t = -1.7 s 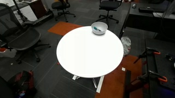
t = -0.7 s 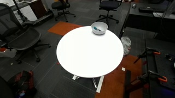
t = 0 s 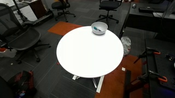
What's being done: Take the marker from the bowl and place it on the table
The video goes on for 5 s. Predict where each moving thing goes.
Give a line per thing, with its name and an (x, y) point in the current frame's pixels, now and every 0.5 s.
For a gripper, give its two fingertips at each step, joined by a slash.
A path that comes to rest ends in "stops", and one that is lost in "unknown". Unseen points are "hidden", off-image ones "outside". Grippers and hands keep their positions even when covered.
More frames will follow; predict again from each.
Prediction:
gripper: outside (125, 1)/(116, 1) (119, 4)/(110, 6) (113, 9)/(105, 11) (108, 15)/(101, 18) (107, 17)/(100, 20) (107, 18)/(100, 21) (107, 21)/(100, 25) (105, 24)/(99, 27) (103, 25)/(97, 29) (101, 28)/(96, 30)

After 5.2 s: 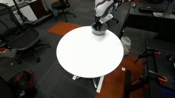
teal and black marker: (98, 29) (98, 29) (98, 28) (100, 28) (101, 29) (100, 34) (99, 40) (98, 45) (98, 47) (98, 46) (98, 45)
gripper: (100, 29)/(96, 30) (98, 29)/(97, 30) (98, 28)/(97, 28) (98, 25)/(97, 26) (98, 27)/(97, 28) (96, 33)/(95, 34) (95, 39)/(94, 40) (95, 43)/(94, 45) (95, 42)/(93, 47) (95, 36)/(92, 42) (100, 28)/(96, 35)

